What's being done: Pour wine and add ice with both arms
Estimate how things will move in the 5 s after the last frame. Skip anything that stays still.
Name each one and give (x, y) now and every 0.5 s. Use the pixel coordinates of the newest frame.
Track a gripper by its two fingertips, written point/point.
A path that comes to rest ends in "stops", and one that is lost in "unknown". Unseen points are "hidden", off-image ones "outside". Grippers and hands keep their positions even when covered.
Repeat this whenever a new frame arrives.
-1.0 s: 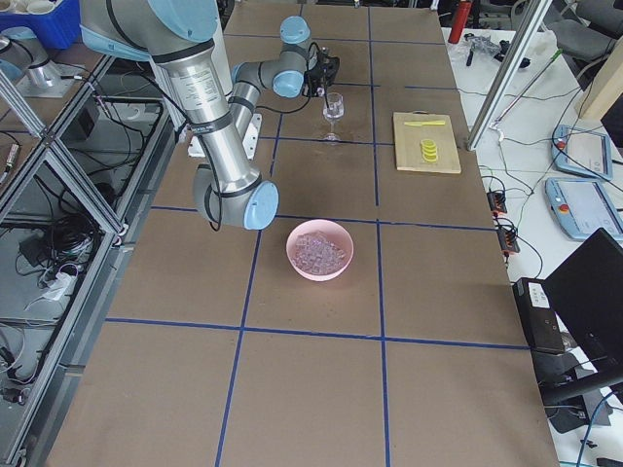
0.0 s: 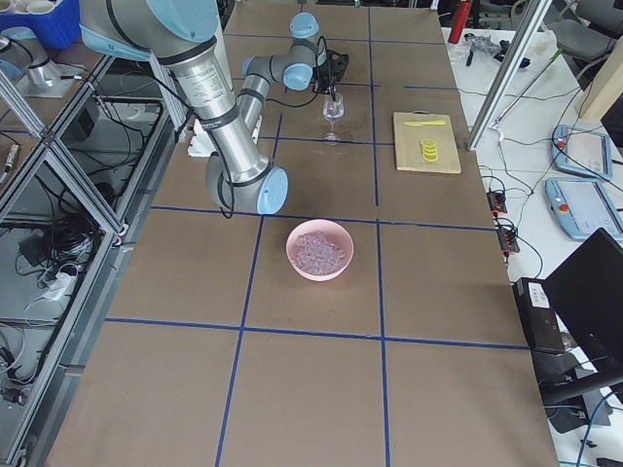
clear ice cube: (334, 100) (333, 110) hidden hidden hidden (333, 114) stops
robot's left gripper: (355, 5)/(355, 9) (355, 4)/(355, 9) (355, 2)/(354, 8) outside/(350, 7) outside/(344, 4) outside/(337, 2) outside stops
robot's right gripper: (329, 89)/(327, 94) (333, 85)/(326, 101) (346, 99)/(338, 121) (366, 153)/(363, 177) (369, 227)/(375, 255) (363, 259)/(371, 291) (359, 265)/(364, 298) (356, 270)/(360, 303) (353, 269)/(358, 302) (355, 291)/(361, 324) (356, 293)/(363, 326)

